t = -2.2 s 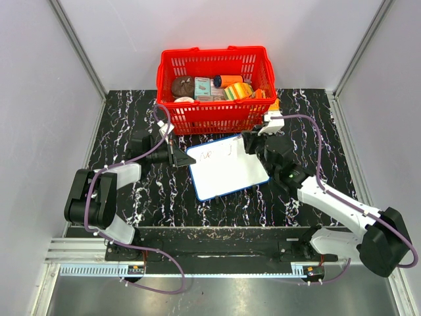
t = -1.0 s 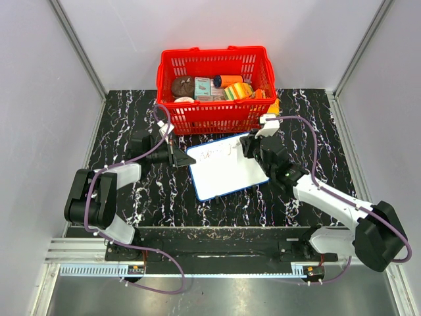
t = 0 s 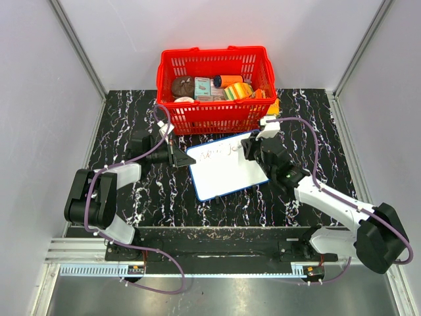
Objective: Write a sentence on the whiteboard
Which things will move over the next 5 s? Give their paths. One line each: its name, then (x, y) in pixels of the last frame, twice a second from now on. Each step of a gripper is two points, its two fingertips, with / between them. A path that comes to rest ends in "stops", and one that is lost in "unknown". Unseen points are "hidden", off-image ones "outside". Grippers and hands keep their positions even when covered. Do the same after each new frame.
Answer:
robot's right gripper: (244, 140)/(246, 140) (245, 139)/(246, 138) (245, 136)/(246, 136) (249, 134)/(251, 134) (247, 135)/(249, 135) (246, 135)/(248, 135) (248, 138)/(250, 138) (250, 136)/(252, 136) stops

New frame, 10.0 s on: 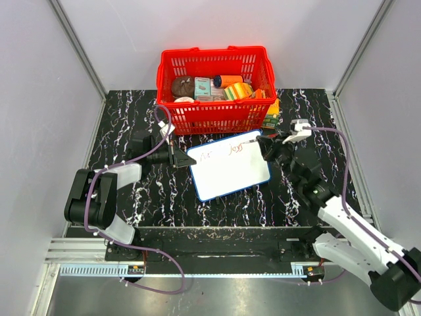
red whiteboard marker: (259, 140) (243, 151) (222, 167) (217, 167) (215, 165) (215, 166) (216, 167) (218, 166) (217, 162) stops
robot's right gripper: (259, 136)/(261, 136) (241, 148)/(243, 147) (216, 167)/(218, 166) (214, 163)/(216, 162) (212, 161)/(214, 161) (212, 162)/(214, 161) (214, 165)/(216, 164) (217, 166)/(219, 165) (216, 157)/(218, 156) (213, 159)/(214, 159) (215, 157)/(217, 156)

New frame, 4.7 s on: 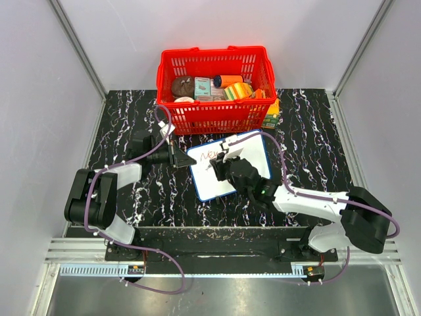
red whiteboard marker: (214, 163) (216, 163) (219, 163) (221, 164) (222, 166) (223, 168) (222, 166) (221, 163) (223, 162) (225, 162) (228, 161)
robot's right gripper: (212, 159)/(214, 159) (216, 156)/(218, 155) (217, 157)/(219, 157) (219, 161)/(221, 160) (219, 161)/(221, 160) (221, 165)/(222, 164) (221, 165)/(222, 165) (220, 158)/(222, 158) (221, 158)/(222, 158) (223, 161)/(225, 160) (225, 160)/(226, 160)

